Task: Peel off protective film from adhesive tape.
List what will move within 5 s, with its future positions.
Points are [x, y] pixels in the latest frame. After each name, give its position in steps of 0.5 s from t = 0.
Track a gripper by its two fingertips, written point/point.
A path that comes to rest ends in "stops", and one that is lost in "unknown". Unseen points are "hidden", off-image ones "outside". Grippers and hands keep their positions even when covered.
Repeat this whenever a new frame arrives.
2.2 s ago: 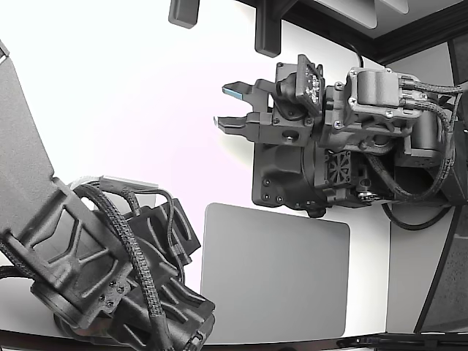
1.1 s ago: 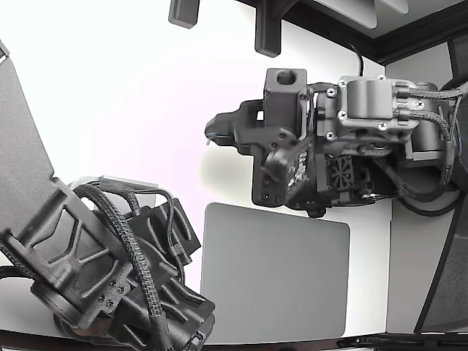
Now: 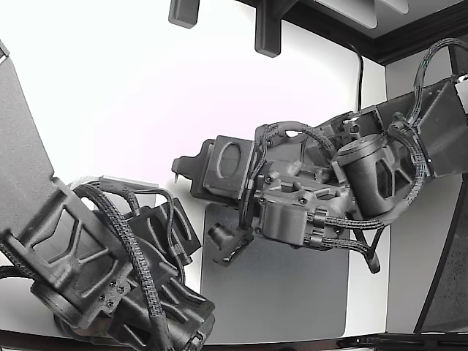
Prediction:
right gripper: [173, 165]/[174, 168] [169, 170]/[170, 172] [165, 172]/[167, 175] [163, 173]/[164, 176] stops

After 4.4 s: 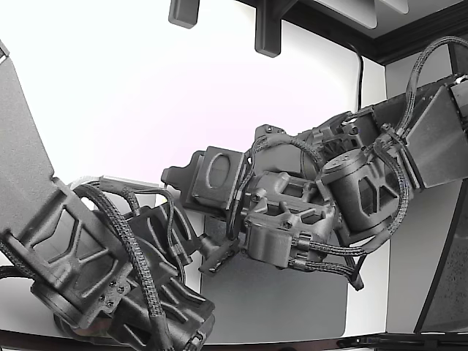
right gripper: [162, 175]/[163, 178] [162, 176]/[163, 179] [162, 178]/[163, 181] [163, 180]/[164, 183] [163, 182]/[165, 184] [162, 183]/[163, 186] [163, 183]/[165, 186] [165, 185]/[167, 188] stops

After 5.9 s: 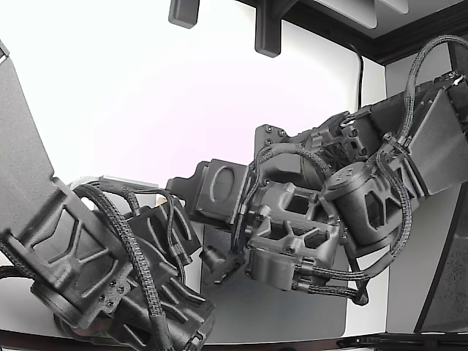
right gripper: [166, 185]/[167, 188] [167, 185]/[168, 188] [167, 188]/[168, 191] [166, 190]/[167, 193] [165, 192]/[166, 195] [165, 192]/[166, 195] [166, 192]/[168, 195] [173, 185]/[174, 188] [181, 173]/[183, 176] [195, 146]/[194, 158] [210, 114]/[207, 137]

